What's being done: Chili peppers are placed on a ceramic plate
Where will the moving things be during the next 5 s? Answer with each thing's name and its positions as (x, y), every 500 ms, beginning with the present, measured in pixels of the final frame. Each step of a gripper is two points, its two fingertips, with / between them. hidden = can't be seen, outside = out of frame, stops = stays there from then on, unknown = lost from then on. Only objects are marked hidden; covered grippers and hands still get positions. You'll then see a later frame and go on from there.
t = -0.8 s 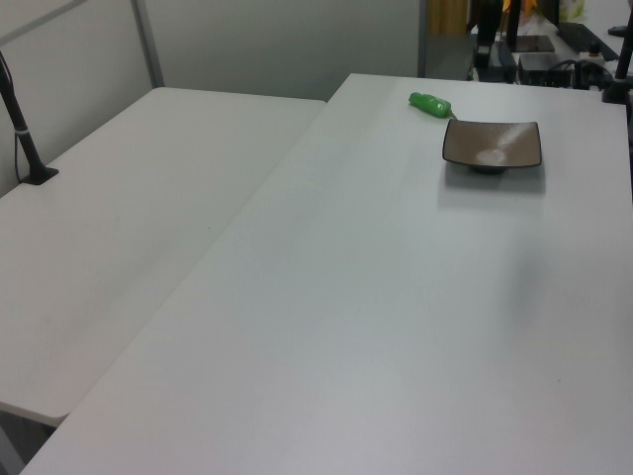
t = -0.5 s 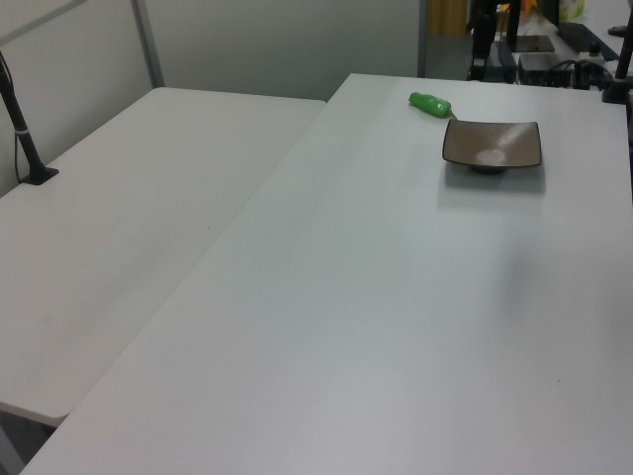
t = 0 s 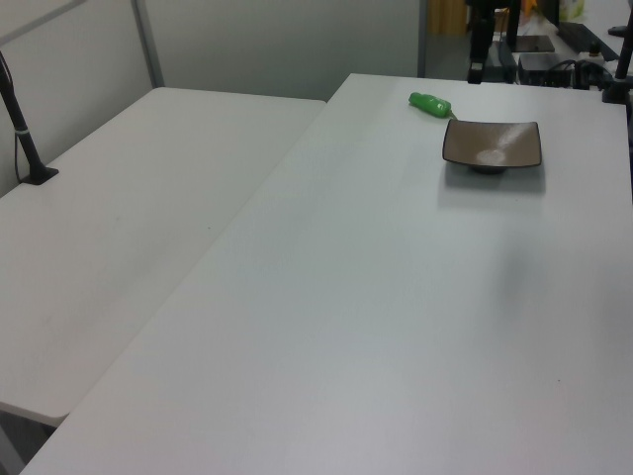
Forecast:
green chili pepper: (431, 105) (431, 105) (431, 105) (431, 105) (431, 105) (431, 105) (431, 105) (432, 105) (433, 104) (433, 96) (429, 82)
black robot gripper: (475, 81)/(480, 62) (442, 67)/(460, 55) (423, 59)/(452, 49) (425, 64)/(455, 55) (430, 77)/(459, 69) (427, 93)/(455, 85) (425, 101)/(452, 93) (426, 104)/(448, 97) (429, 105)/(445, 99) (428, 97)/(441, 92) (423, 82)/(436, 76)

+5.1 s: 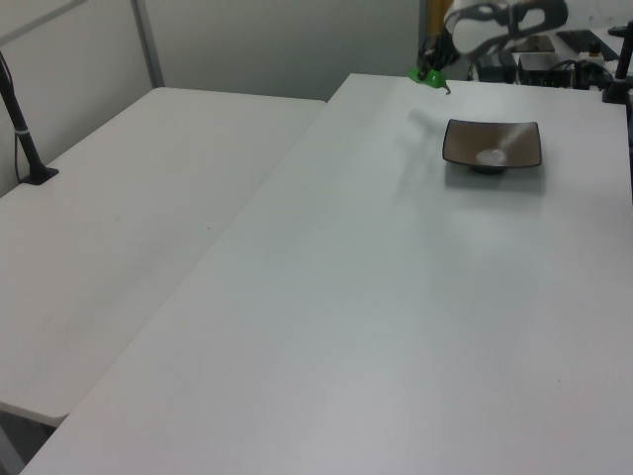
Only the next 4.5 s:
green chili pepper: (428, 78) (433, 70) (460, 78) (486, 96) (491, 121) (491, 132) (492, 135) (493, 141) stops
black robot gripper: (421, 78)/(435, 71) (426, 70)/(436, 62) (455, 78)/(463, 68) (479, 98)/(486, 87) (486, 124)/(493, 113) (486, 135)/(493, 124) (488, 138)/(495, 127) (488, 142)/(500, 128) (487, 132)/(505, 114) (471, 102)/(493, 87)

